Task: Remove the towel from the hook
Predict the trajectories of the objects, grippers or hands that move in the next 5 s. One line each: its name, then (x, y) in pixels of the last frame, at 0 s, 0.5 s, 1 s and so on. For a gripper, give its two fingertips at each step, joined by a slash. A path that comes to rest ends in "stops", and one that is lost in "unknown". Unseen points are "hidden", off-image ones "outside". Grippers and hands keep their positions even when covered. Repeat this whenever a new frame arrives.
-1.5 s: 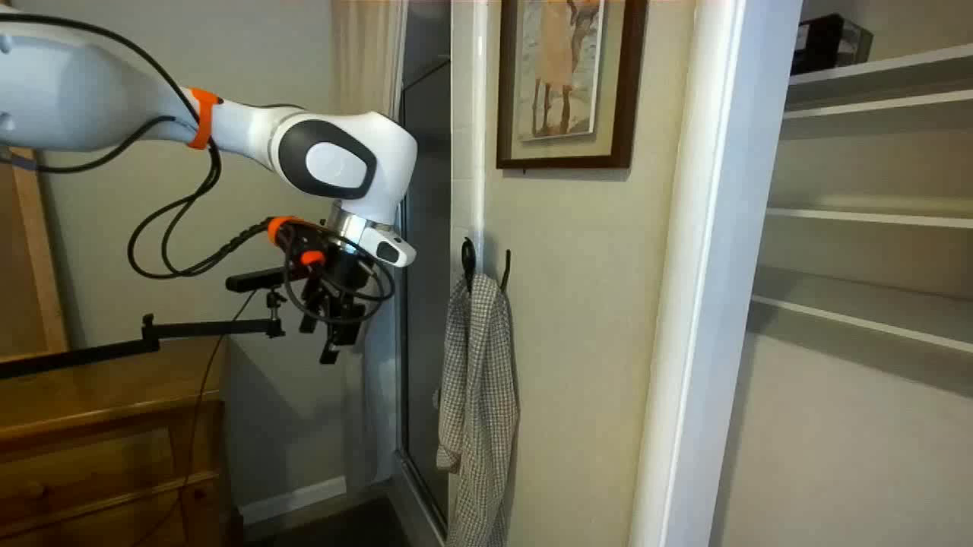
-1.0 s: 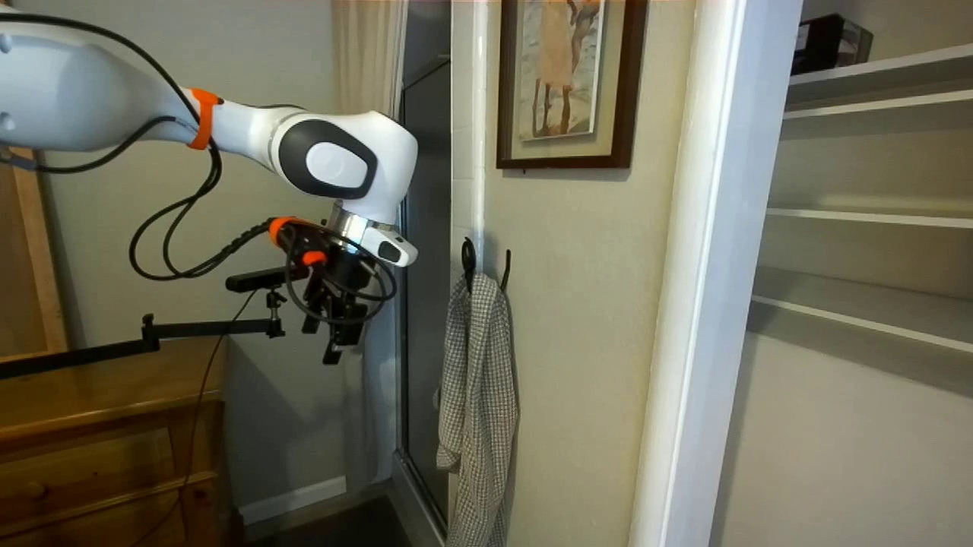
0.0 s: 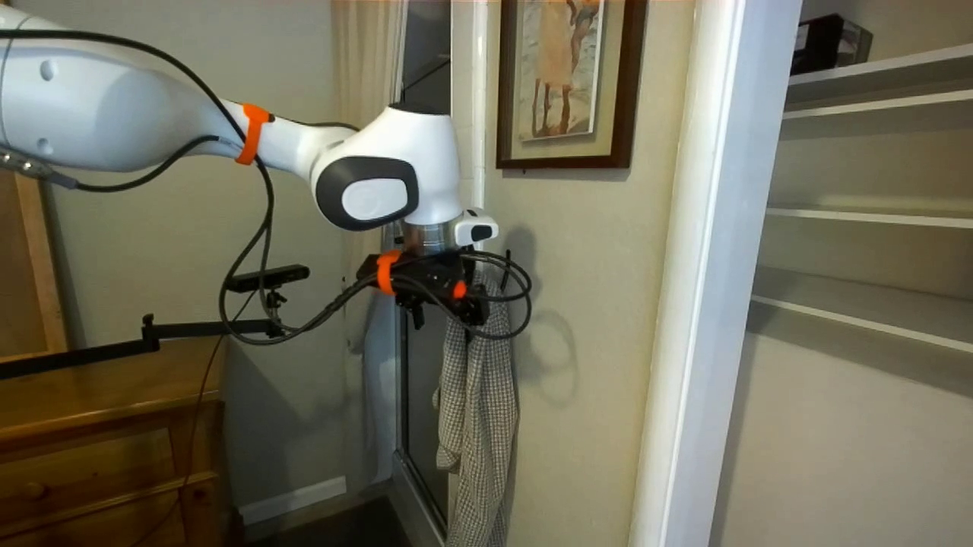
checkered towel: (479, 413) (479, 413) (479, 413) (479, 413) (479, 413) (481, 414) (486, 413) (489, 405) (491, 391) (491, 364) (485, 349)
gripper: (469, 341)/(422, 329) (482, 308)/(435, 304) (489, 294)/(444, 298) (493, 302)/(449, 310) (498, 304)/(457, 314) (505, 310)/(487, 315) (504, 312)/(499, 313) (512, 279)/(507, 279) (513, 236)/(509, 237) (512, 202)/(508, 204) (497, 191)/(492, 192)

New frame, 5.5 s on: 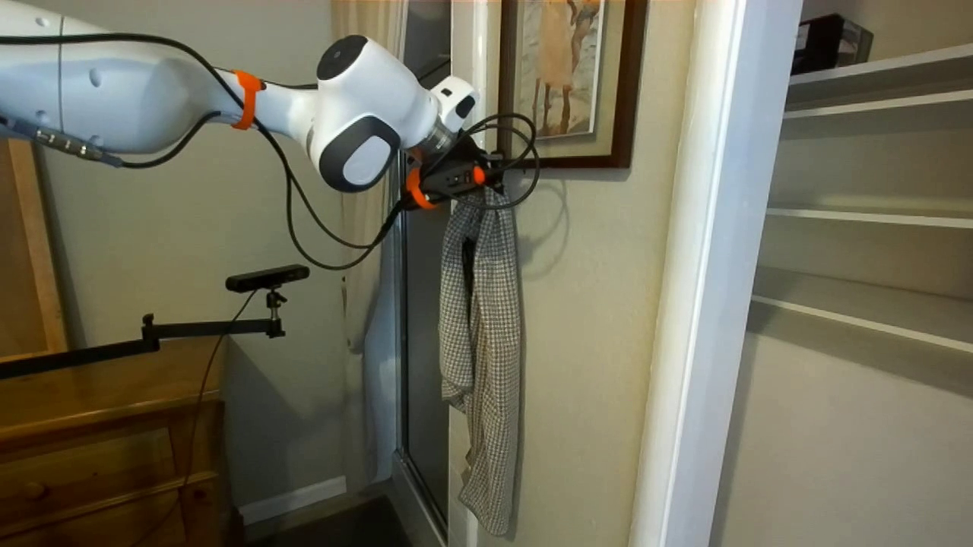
checkered towel: (485, 348) (481, 366) (450, 334) (433, 372) (416, 410) (391, 432) (382, 469) (398, 507) (398, 538) hidden hidden
gripper: (500, 192)/(495, 193) (490, 213)/(485, 213) (450, 162)/(445, 162) (389, 203)/(384, 202) (381, 302)/(376, 299) (336, 347)/(332, 342) (346, 411)/(342, 406) (358, 469)/(355, 463) (362, 543)/(360, 536) outside outside

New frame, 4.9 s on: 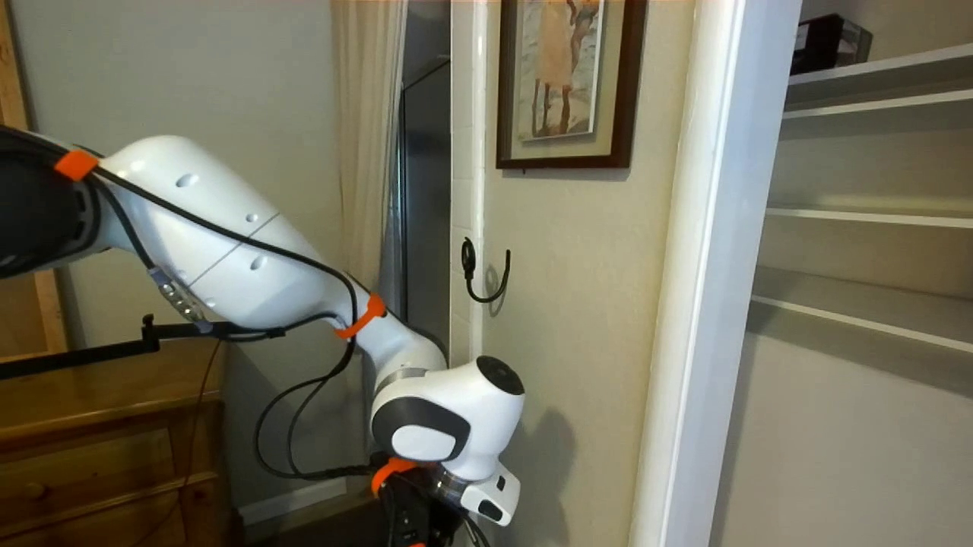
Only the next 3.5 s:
gripper: outside outside outside outside outside outside/(494, 533) (537, 498)/(492, 473) (509, 436)/(461, 415)

